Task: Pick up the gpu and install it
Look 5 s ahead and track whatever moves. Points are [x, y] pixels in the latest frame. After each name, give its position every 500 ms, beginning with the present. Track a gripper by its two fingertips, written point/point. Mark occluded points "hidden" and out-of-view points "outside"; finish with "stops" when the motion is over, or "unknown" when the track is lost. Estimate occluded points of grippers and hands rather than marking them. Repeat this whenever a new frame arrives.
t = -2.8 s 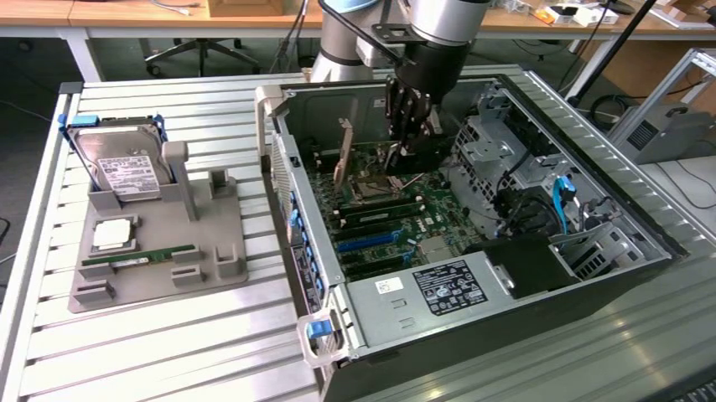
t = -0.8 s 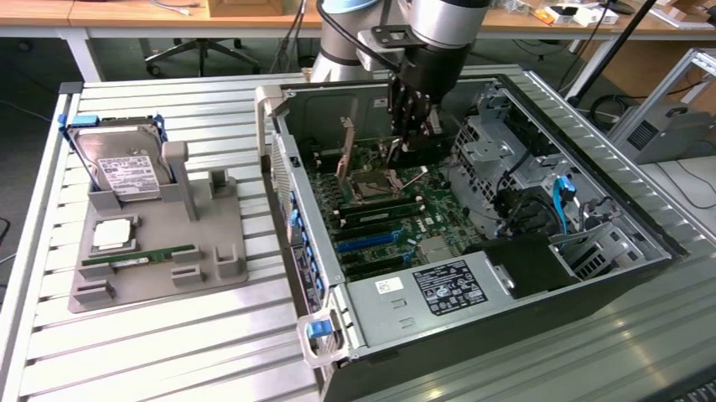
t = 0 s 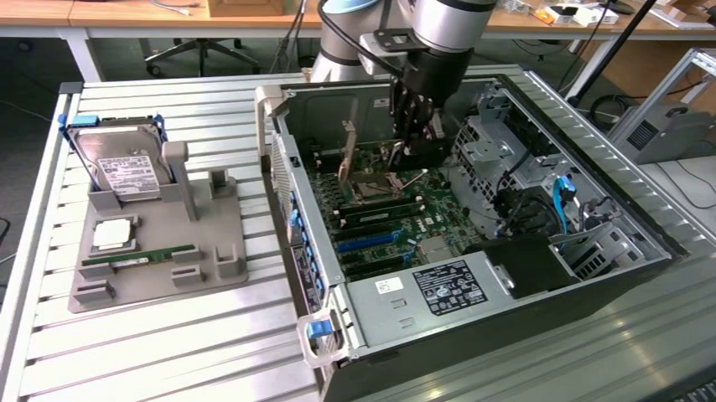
graphics card with metal bracket: [398, 153] [399, 156] [400, 158] [401, 161] [403, 166] [406, 170] [408, 174] [410, 178] [412, 182] [415, 186] [416, 189]
gripper: [397, 150]/[402, 160] [399, 153]/[404, 163] [400, 154]/[405, 165] [401, 157]/[407, 168] [403, 160]/[408, 171] [405, 164]/[411, 175] [407, 169]/[413, 180] [410, 174]/[416, 185] [412, 177]/[417, 188] [413, 180]/[419, 192] [414, 183]/[420, 194]

